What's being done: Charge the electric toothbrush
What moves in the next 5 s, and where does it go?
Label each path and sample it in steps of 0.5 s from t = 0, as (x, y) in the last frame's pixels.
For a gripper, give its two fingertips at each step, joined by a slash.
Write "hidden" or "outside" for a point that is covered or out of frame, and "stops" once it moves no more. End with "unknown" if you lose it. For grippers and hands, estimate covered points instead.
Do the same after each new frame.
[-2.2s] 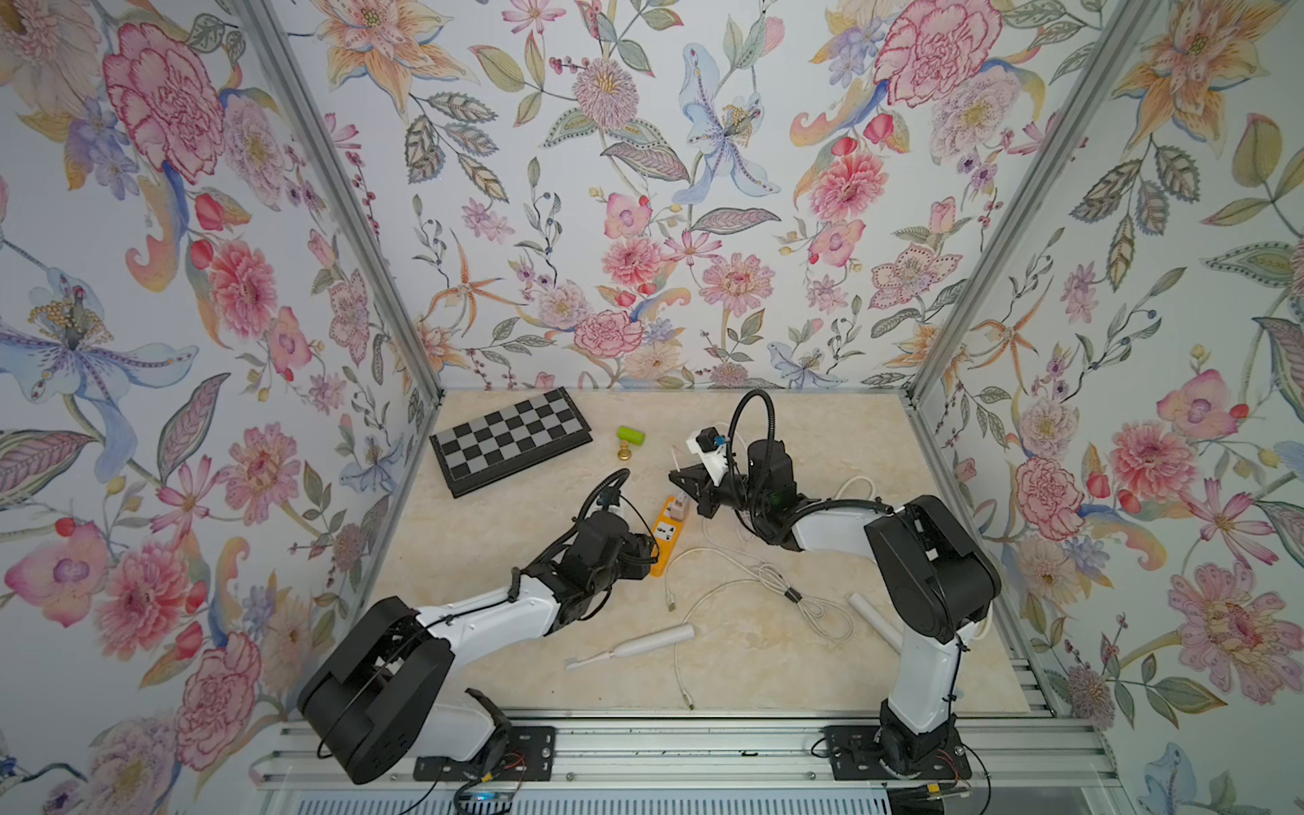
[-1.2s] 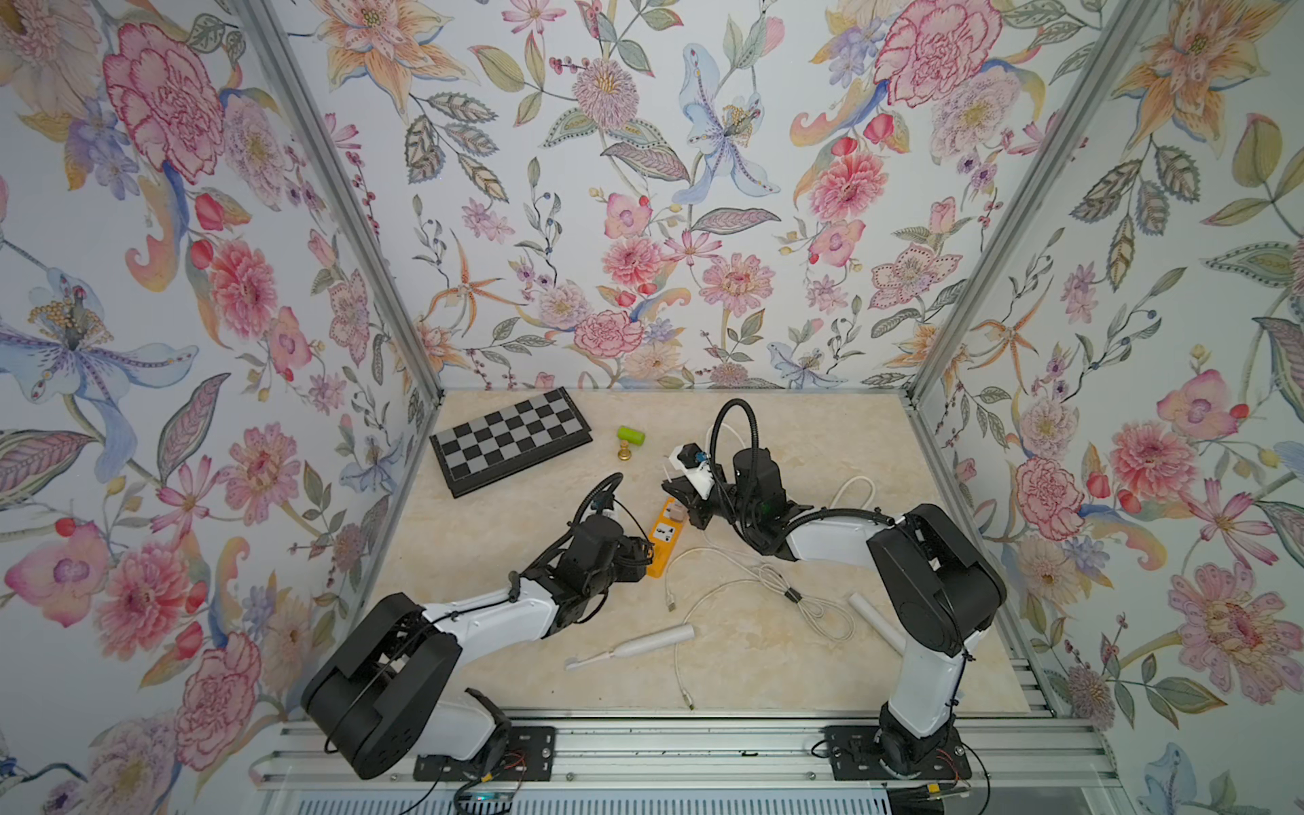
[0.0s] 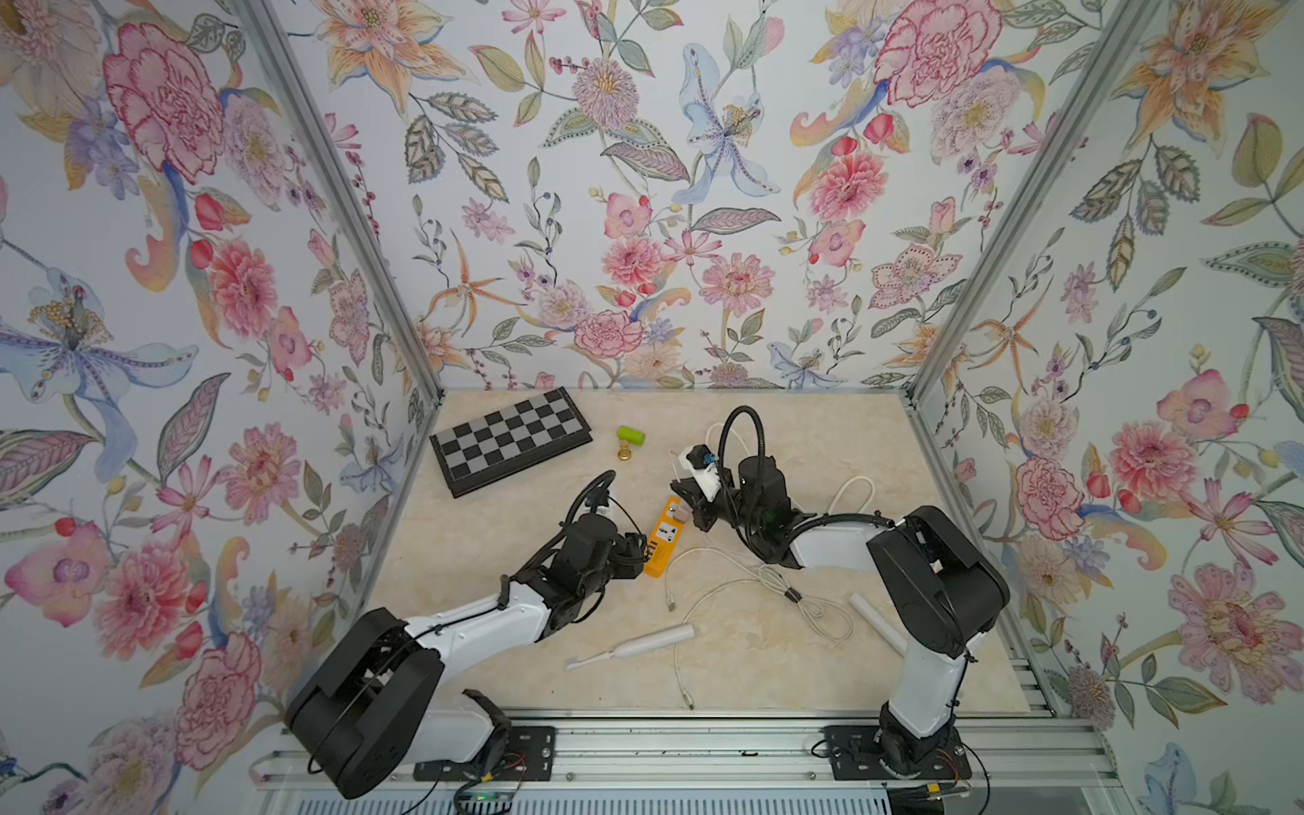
robot's left gripper: (621, 540)/(645, 539) (620, 537)/(645, 536) (620, 537)/(645, 536) (615, 533)/(641, 532) (617, 523)/(643, 521) (612, 525)/(639, 523) (609, 525)/(636, 523) (614, 511)/(641, 511) (669, 497)/(692, 506) (731, 480)/(748, 492) (748, 483)/(749, 484)
robot's right gripper: (672, 489)/(673, 488) (670, 486)/(671, 485) (662, 502)/(672, 492) (707, 485)/(731, 476) (702, 534)/(724, 534) (698, 522)/(712, 522) (707, 522)/(708, 522) (735, 456)/(736, 456) (755, 441)/(755, 441) (747, 457)/(748, 458) (748, 458)/(749, 459)

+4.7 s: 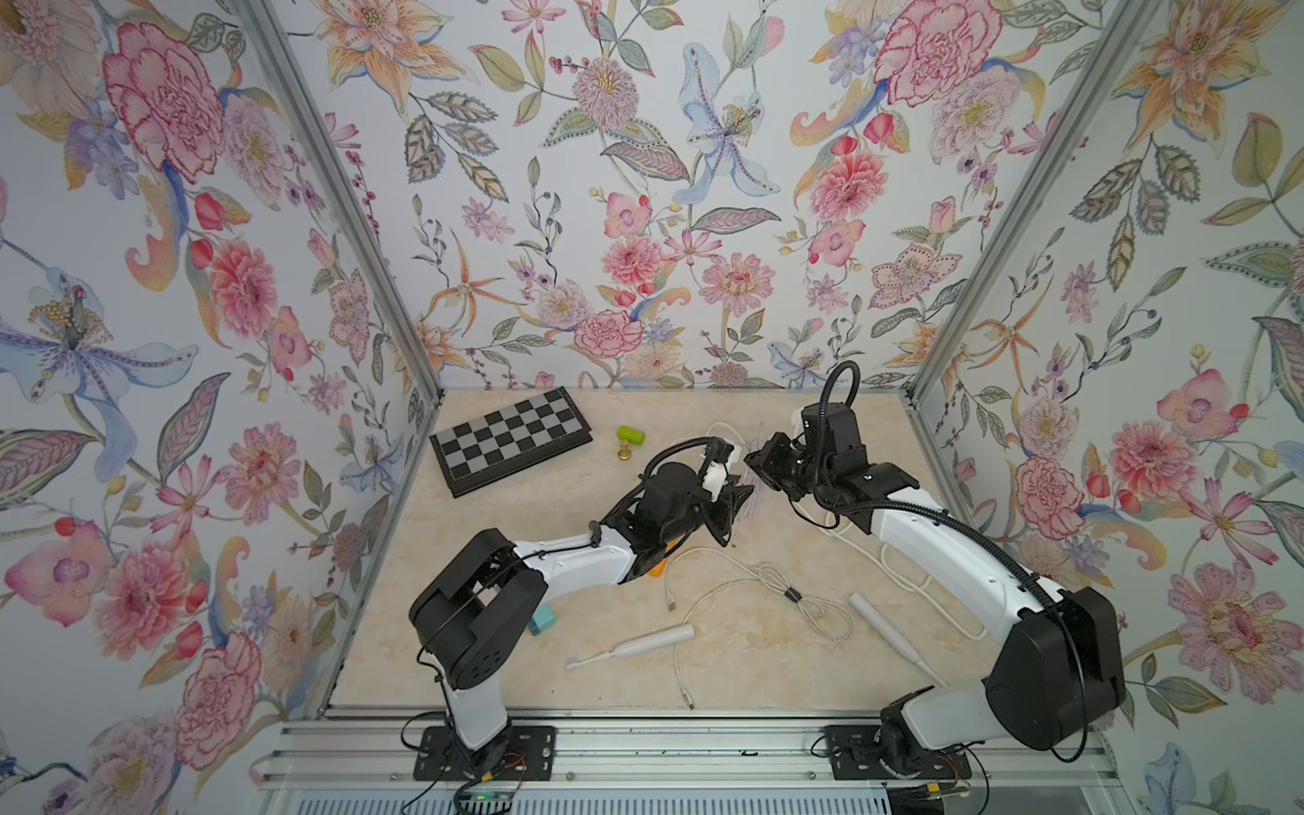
robot's left gripper: (740, 479)/(753, 488) (750, 482)/(751, 483) (764, 446)/(766, 446) (767, 449)/(768, 448) (768, 448)/(769, 447) (769, 447)/(770, 447) (770, 447)/(771, 447) (735, 446)/(756, 450) (738, 480)/(755, 507) (759, 493)/(765, 510) (764, 491)/(767, 497)
robot's right gripper: (747, 458)/(747, 459) (751, 452)/(757, 459) (775, 479)/(787, 483) (779, 491)/(790, 494) (773, 501)/(782, 504) (774, 498)/(781, 500) (777, 497)/(778, 498) (783, 489)/(784, 490) (773, 481)/(773, 483) stops

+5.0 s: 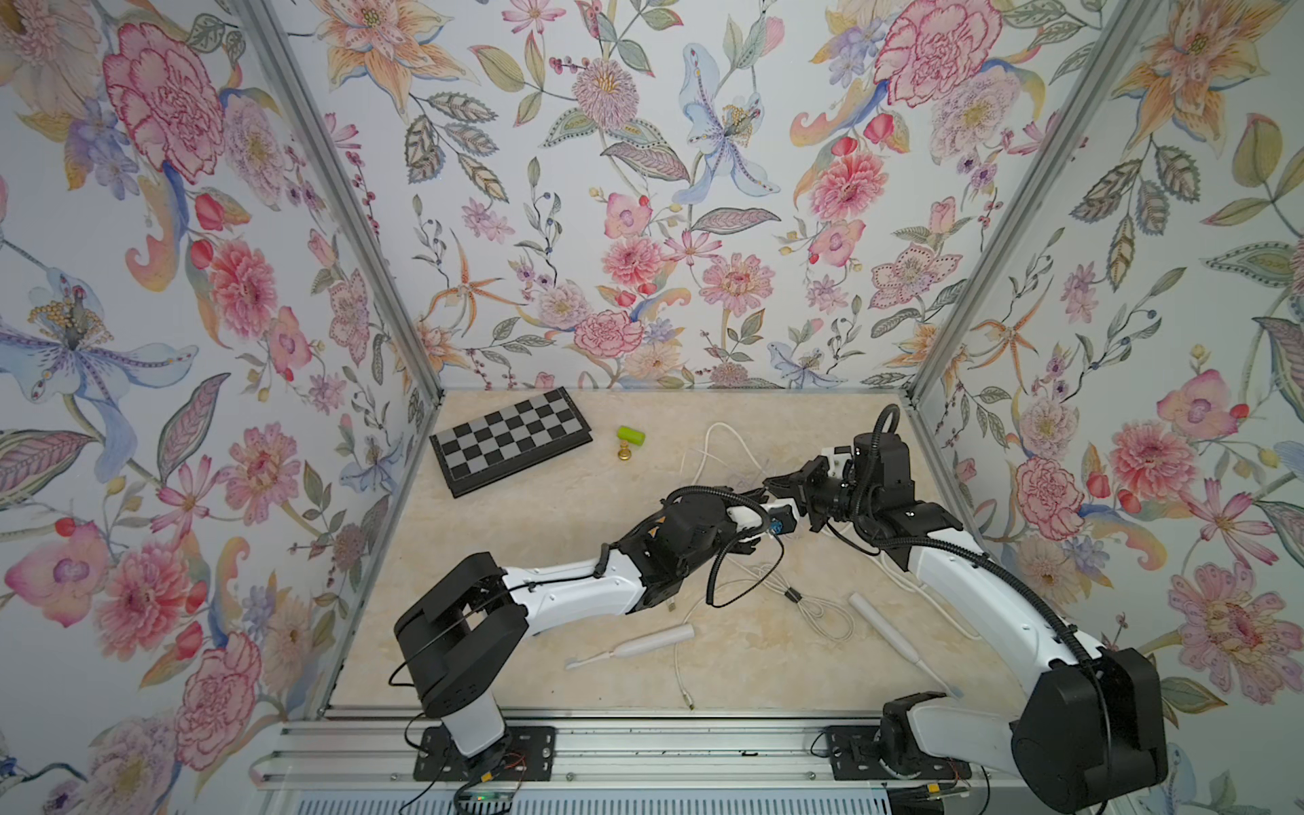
pale pink charging cable: hidden hidden (770, 511) (739, 507) (720, 514) (719, 520) (722, 521) (728, 520) stops
robot's left gripper: (764, 491)/(767, 497) (764, 490)/(765, 493) (754, 476)/(756, 479) (709, 442)/(711, 444) (722, 458)/(724, 460) (725, 462)/(727, 463) (727, 462)/(729, 463) (706, 451)/(726, 460) (659, 566)/(684, 556) (662, 644)/(688, 614) (654, 658)/(679, 624)
robot's right gripper: (765, 482)/(765, 483) (765, 480)/(765, 481) (769, 468)/(774, 482) (752, 477)/(767, 463) (729, 490)/(744, 466) (725, 472)/(734, 456) (724, 465)/(725, 464) (730, 464)/(731, 461) (745, 462)/(747, 461) stops

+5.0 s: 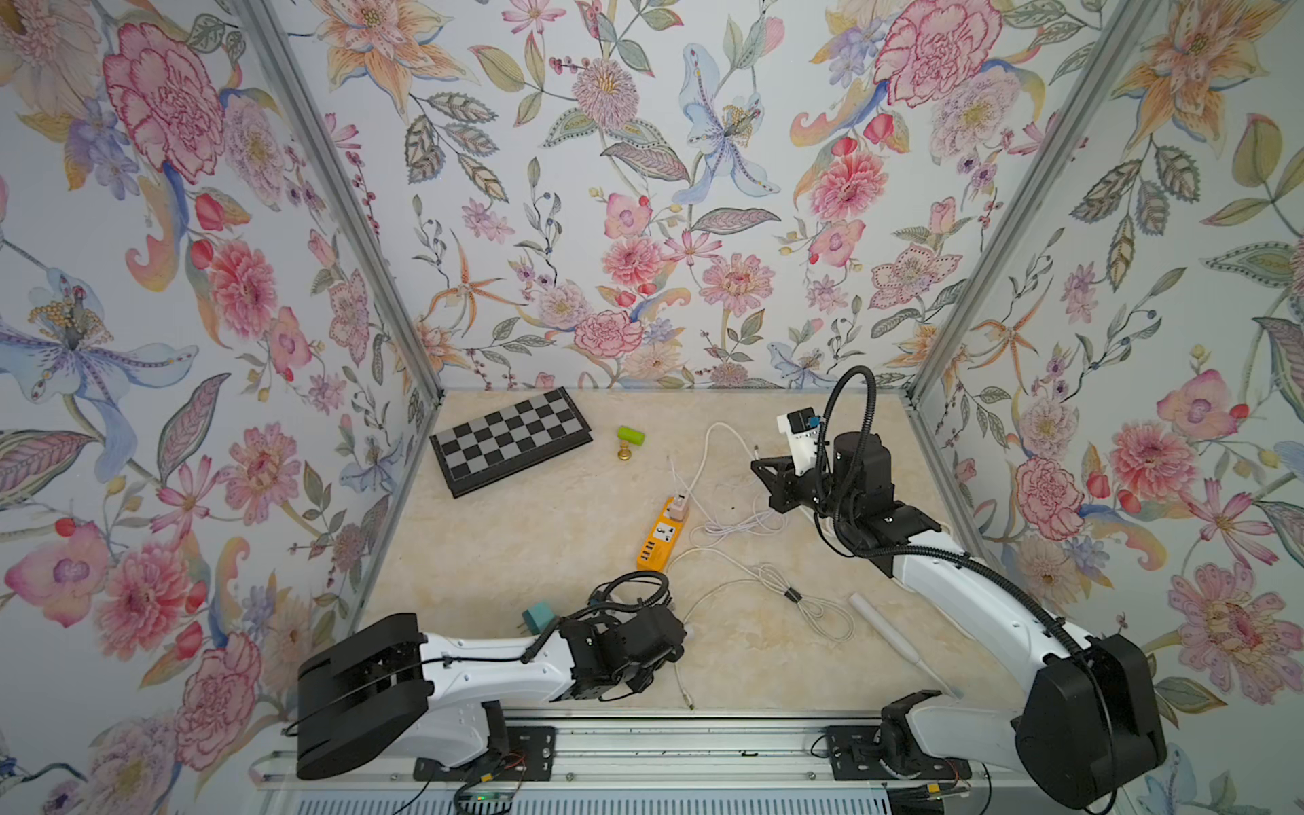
white electric toothbrush: hidden (630, 617) (634, 601) (623, 589) (575, 469) (554, 440) (566, 422) (575, 407) stops
pale pink charging cable: (736, 518) (736, 518) (736, 518) (731, 520) (725, 530) (736, 497) (729, 511) (711, 528) stops
robot's left gripper: (654, 658)/(679, 624) (640, 631)/(662, 602) (641, 615)/(654, 603) (627, 602)/(637, 593) (576, 478)/(584, 469) (559, 454)/(568, 447) (571, 434)/(579, 426) (581, 418)/(586, 409) stops
robot's right gripper: (752, 465)/(754, 464) (752, 464)/(754, 464) (750, 462)/(751, 461) (737, 460)/(738, 459) (701, 441)/(702, 440) (738, 387)/(740, 386) (687, 440)/(688, 439) (640, 487)/(641, 486) (631, 475)/(632, 474) stops

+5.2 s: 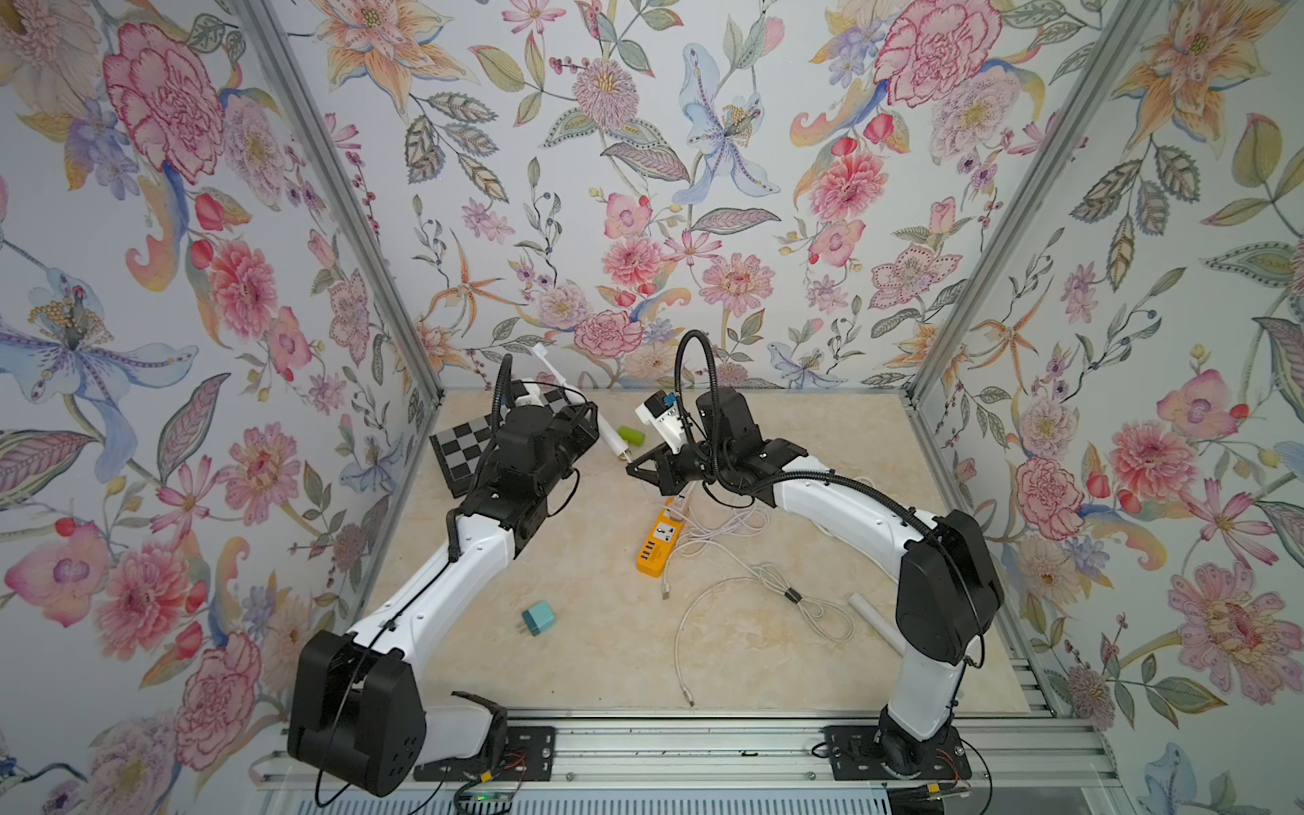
white electric toothbrush: (583, 401) (586, 401) (591, 401) (602, 403) (630, 391) (680, 389) (721, 395) (762, 415) (810, 473) (842, 534) (846, 548)
robot's left gripper: (588, 413)/(596, 406) (590, 409)/(598, 402) (600, 417)/(609, 411) (610, 420)/(619, 415) (632, 410)/(642, 405) (683, 398)/(693, 395) (716, 408)/(726, 407) (758, 410)/(769, 411) (800, 490)/(808, 499) (816, 525)/(819, 536) (825, 529)/(829, 554)
robot's right gripper: (627, 469)/(628, 468) (627, 465)/(628, 464) (633, 471)/(634, 470) (640, 473)/(641, 472) (658, 460)/(659, 459) (692, 464)/(693, 463) (716, 475)/(718, 474) (776, 486)/(796, 483) (859, 492)/(888, 508) (863, 496)/(893, 513) (864, 496)/(895, 516)

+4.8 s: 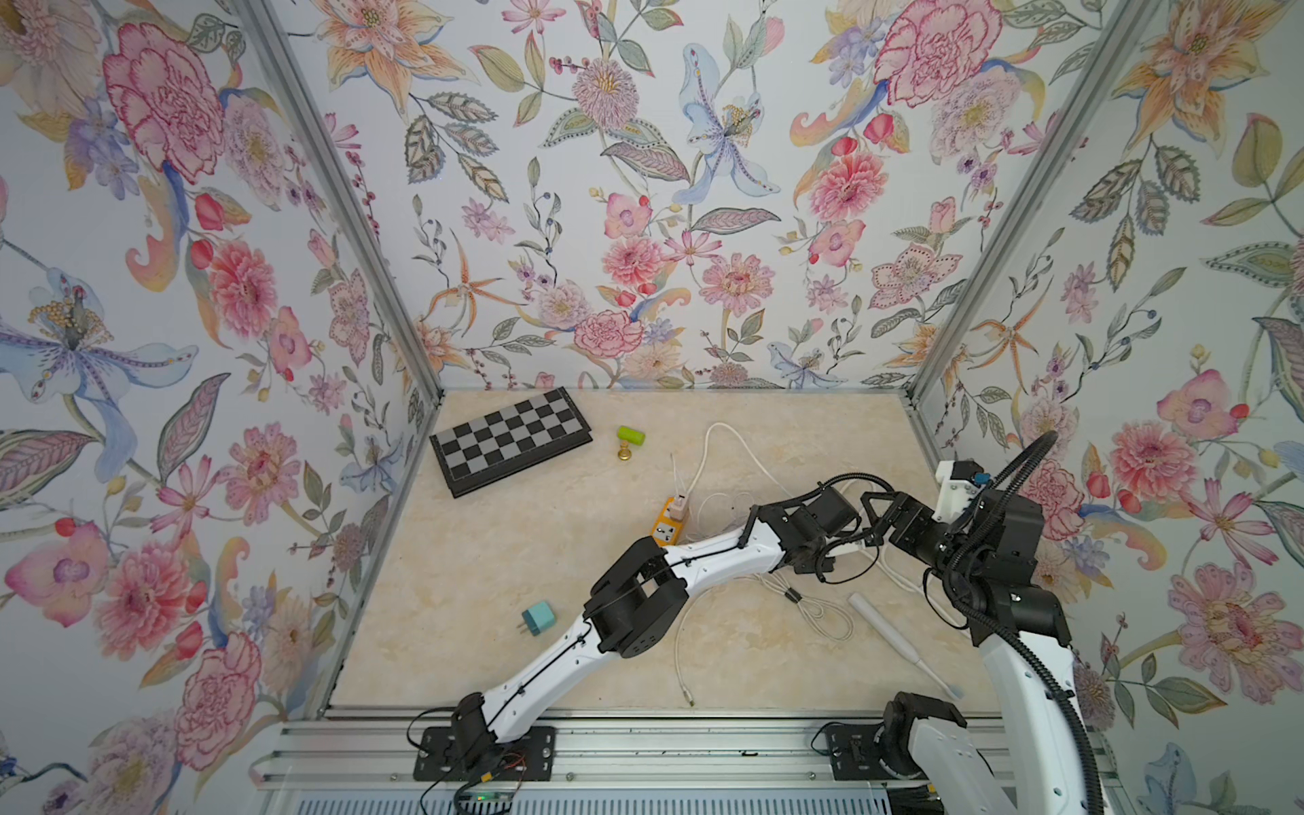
teal charger cube: (538, 617) (538, 617) (538, 617) hidden hidden hidden hidden hidden hidden hidden (670, 509)
robot's left gripper: (822, 537)/(824, 549) (816, 504)/(826, 534) (636, 514)/(671, 527) (540, 581)/(578, 573) (530, 626)/(569, 606) (566, 588)/(603, 571) (520, 600)/(559, 582) (534, 594)/(562, 585) (547, 578)/(570, 573) (623, 508)/(643, 518) (675, 496)/(691, 516)
robot's right gripper: (864, 496)/(895, 515) (854, 488)/(888, 506) (756, 509)/(789, 511) (709, 549)/(740, 546) (700, 549)/(729, 545) (704, 543)/(735, 542) (700, 549)/(731, 550) (697, 544)/(727, 545) (695, 538)/(725, 541) (704, 509)/(732, 516) (692, 509)/(718, 517)

